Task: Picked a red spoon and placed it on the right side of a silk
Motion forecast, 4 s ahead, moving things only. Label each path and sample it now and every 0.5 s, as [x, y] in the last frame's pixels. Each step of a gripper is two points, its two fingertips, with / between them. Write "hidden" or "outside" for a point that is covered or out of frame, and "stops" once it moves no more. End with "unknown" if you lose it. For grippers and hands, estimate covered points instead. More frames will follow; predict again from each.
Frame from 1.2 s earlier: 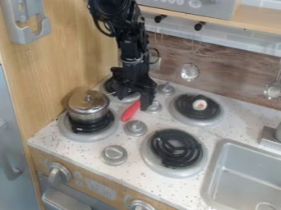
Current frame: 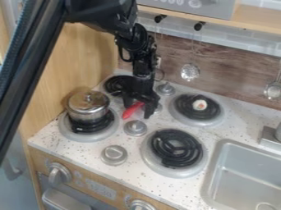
red spoon: [133, 110] [133, 110] [135, 112] [140, 119] [145, 126] [150, 133] [153, 141] [156, 149] [158, 154]
steel pot with lid: [88, 107] [92, 108] [94, 109] stops
black robot gripper: [127, 107]/[147, 118] [123, 107]/[142, 117] [123, 110]/[141, 118] [131, 117]/[146, 124] [139, 125]/[151, 131] [146, 133]/[157, 137] [149, 139]/[163, 145] [152, 146]/[169, 153] [153, 149]/[172, 158]

